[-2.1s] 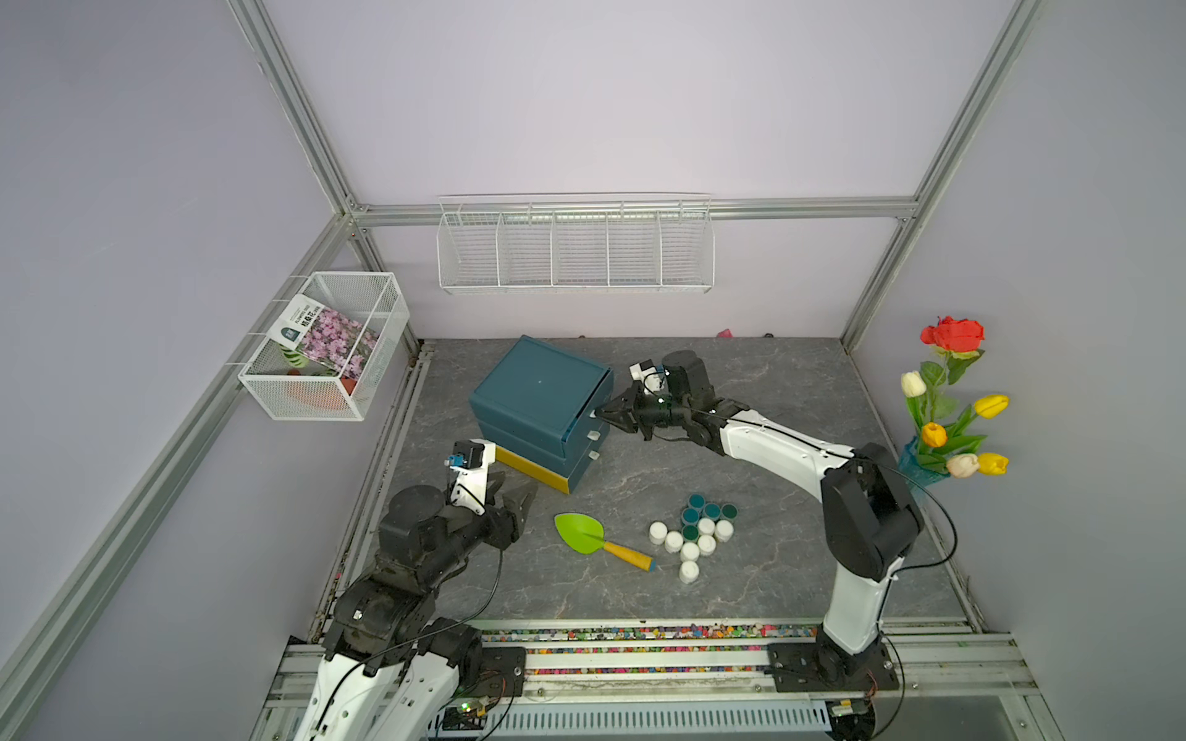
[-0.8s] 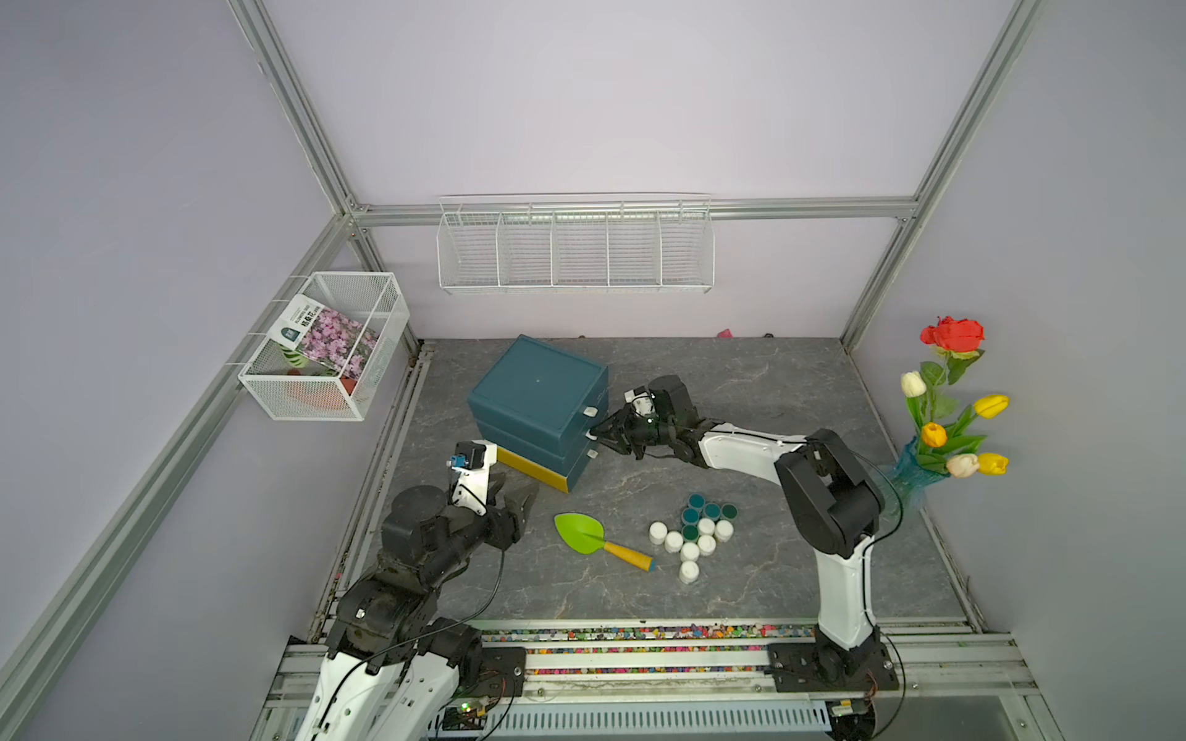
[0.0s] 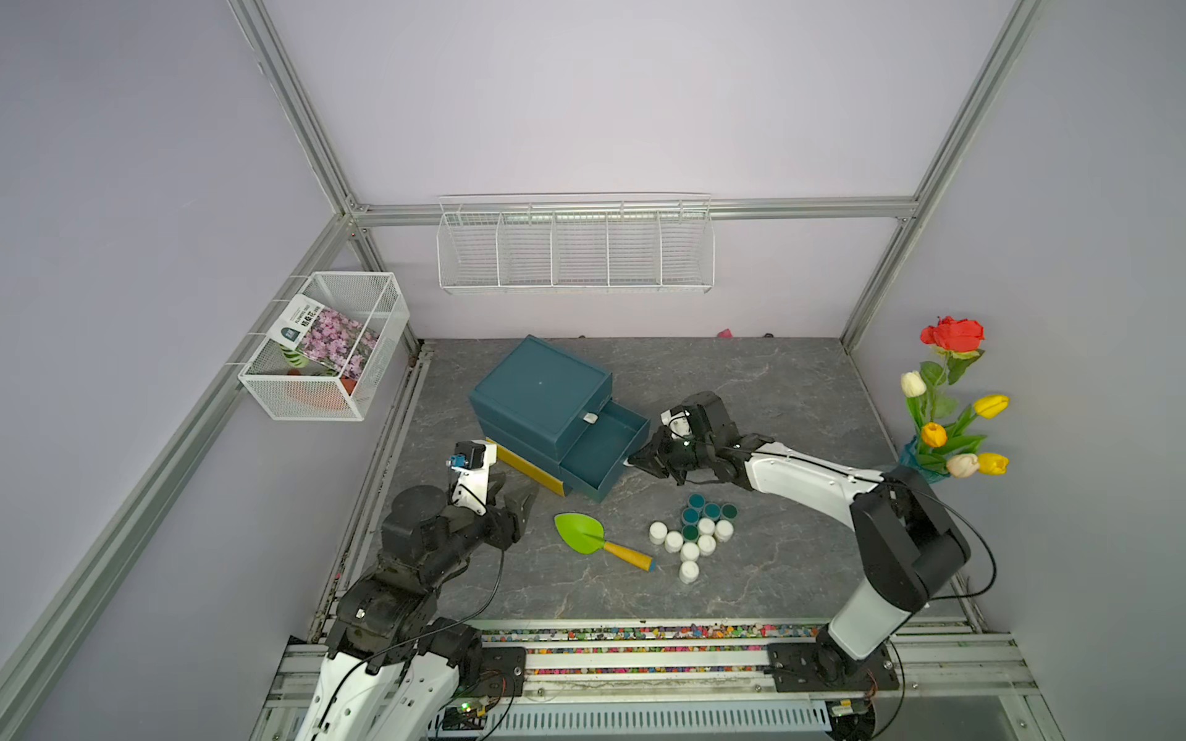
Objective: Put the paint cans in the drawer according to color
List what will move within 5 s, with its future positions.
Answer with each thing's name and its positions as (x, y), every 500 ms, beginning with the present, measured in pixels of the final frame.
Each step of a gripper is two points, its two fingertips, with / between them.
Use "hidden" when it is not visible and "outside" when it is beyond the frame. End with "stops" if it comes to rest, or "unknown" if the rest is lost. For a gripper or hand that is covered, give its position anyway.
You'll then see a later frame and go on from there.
white paint can: (658, 532) (658, 532) (658, 532) (658, 532) hidden hidden hidden hidden hidden hidden (604, 480)
robot's right gripper: (628, 461)/(629, 461) (637, 465)/(638, 466) (637, 465)/(643, 472) (655, 490)/(670, 494) (653, 536)/(675, 528) (650, 538)/(670, 527) (656, 530)/(670, 522) (638, 449)/(653, 444) (599, 463)/(614, 460) (596, 468)/(612, 467) (596, 456)/(620, 456)

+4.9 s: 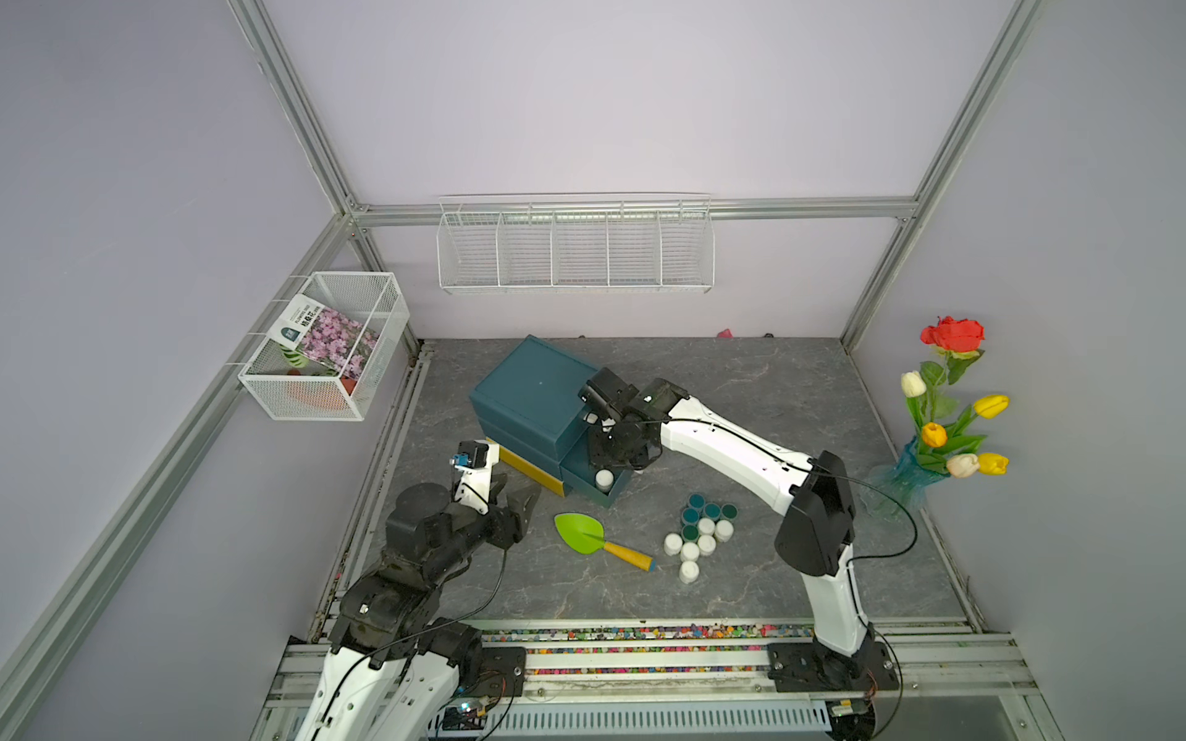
robot's left gripper: (508, 477)/(539, 487) (601, 480)/(625, 497) (669, 507)/(694, 521) (679, 568)/(703, 586) (675, 570)/(707, 590) (678, 564)/(702, 578) (683, 566)/(700, 576) (678, 559)/(695, 569) (630, 441)/(649, 445) (608, 436)/(624, 441) (603, 459)/(619, 463)
robot's right gripper: (591, 463)/(616, 462) (696, 417)/(716, 423) (772, 460)/(793, 470) (789, 463)/(815, 475) (791, 462)/(817, 475) (796, 451)/(822, 462) (776, 437)/(797, 441) (775, 438)/(794, 438) (780, 417)/(798, 419) stops

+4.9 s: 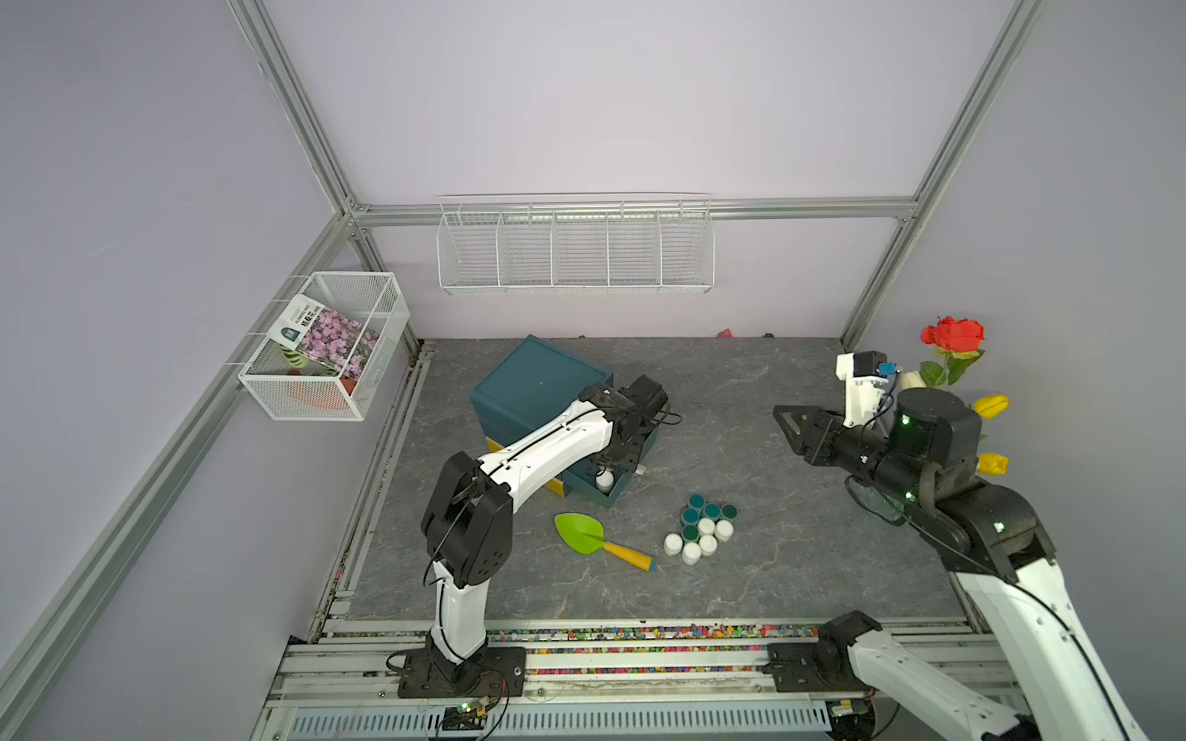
white paint can: (673, 543) (673, 543) (673, 543) hidden hidden hidden hidden hidden hidden hidden (613, 448)
robot's left gripper: (603, 458)/(619, 463) (600, 453)/(630, 460) (663, 495)/(694, 514) (658, 534)/(684, 559) (661, 538)/(681, 562) (665, 537)/(681, 557) (668, 538)/(679, 552) (659, 422)/(675, 431) (625, 431)/(640, 439) (610, 443)/(624, 451) (608, 432)/(636, 443)

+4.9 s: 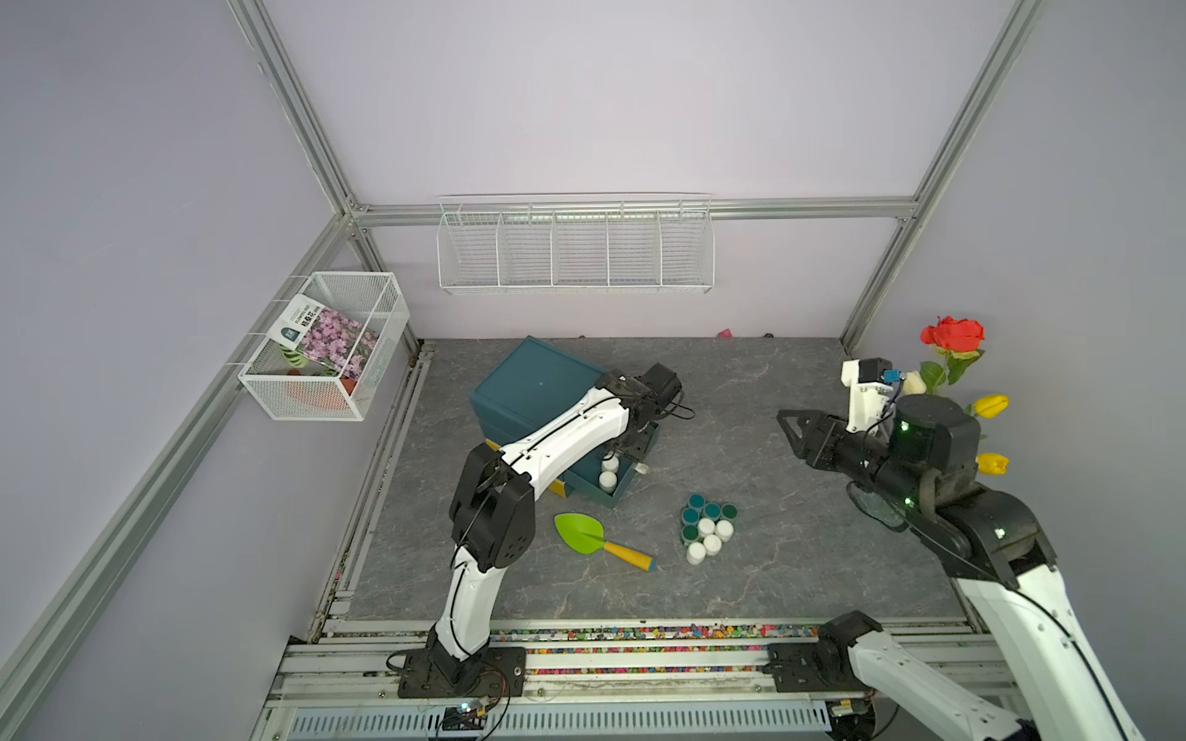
white paint can: (695, 552) (695, 552) (695, 552) hidden hidden hidden hidden hidden hidden (619, 441) (619, 441)
robot's left gripper: (604, 439)/(629, 451) (658, 440)/(687, 455) (676, 543)/(704, 558) (679, 556)/(707, 570) (680, 554)/(701, 565) (682, 548)/(697, 557) (664, 450)/(683, 456) (618, 419)/(634, 423) (616, 437)/(631, 442) (606, 437)/(633, 445) (671, 442)/(693, 452)

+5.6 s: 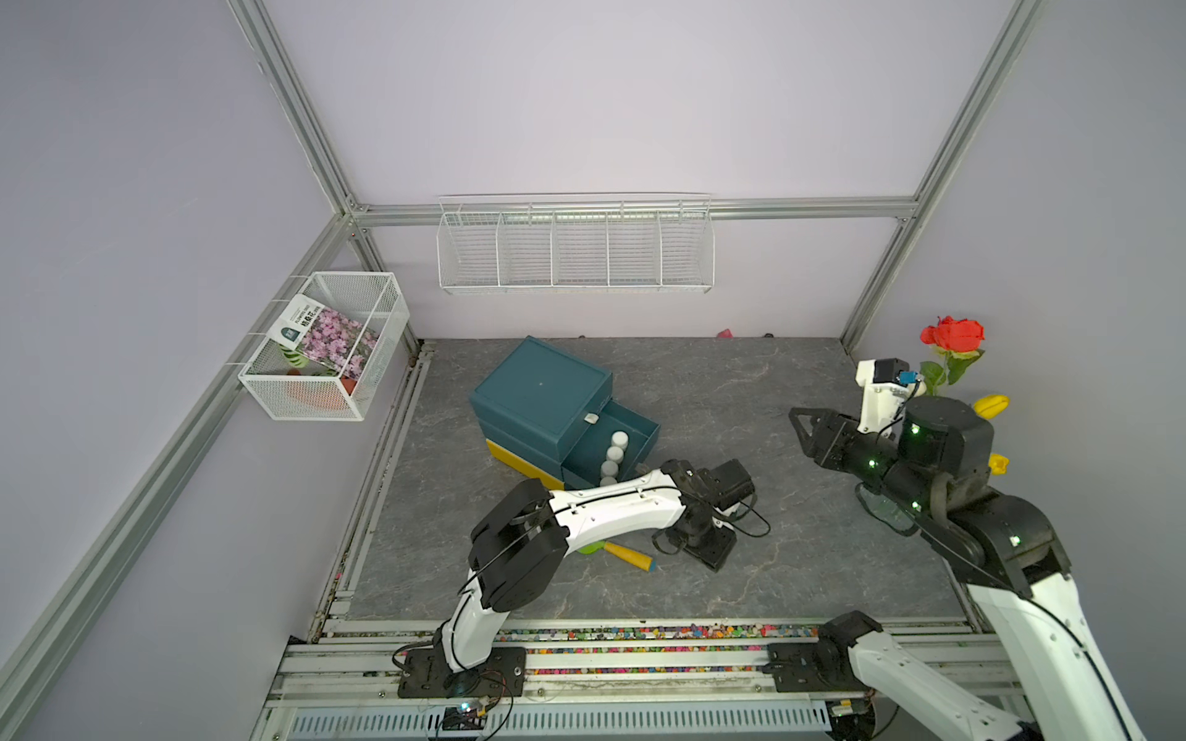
robot's left gripper: (697, 551)/(722, 567) (699, 546)/(725, 561) (707, 540)/(721, 548) (708, 490)/(725, 498) (633, 405)/(648, 410) (628, 415)/(643, 420) (631, 428)/(646, 432) (632, 427)/(647, 431) (632, 430)/(646, 434) (617, 439)/(631, 443) (611, 443)/(627, 447)

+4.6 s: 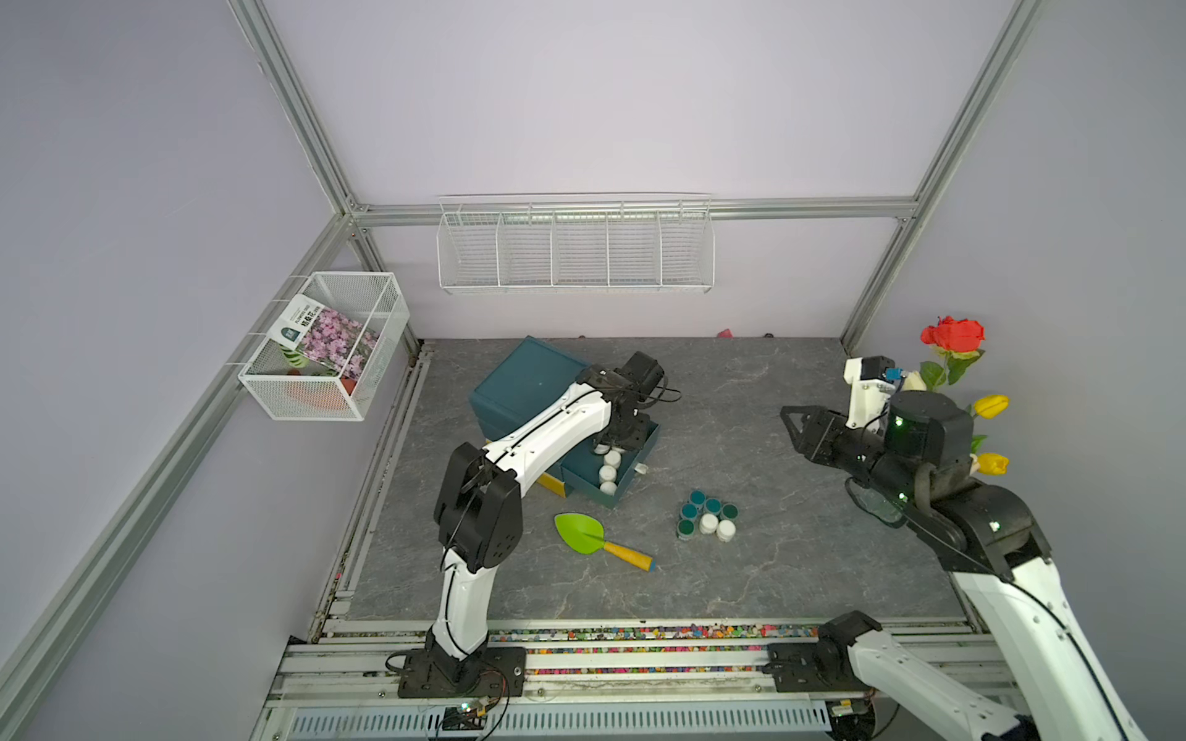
robot's left gripper: (615, 439)/(630, 443) (610, 446)/(625, 449) (607, 449)/(629, 454) (643, 425)/(667, 432) (717, 529)/(738, 544) (705, 528)/(730, 549) (702, 513)/(726, 533) stops
robot's right gripper: (782, 410)/(802, 416) (781, 411)/(801, 417) (782, 410)/(801, 416) (782, 410)/(802, 417) (802, 408)/(823, 414) (804, 410)/(826, 417) (804, 410)/(825, 417) (801, 412)/(822, 419) stops

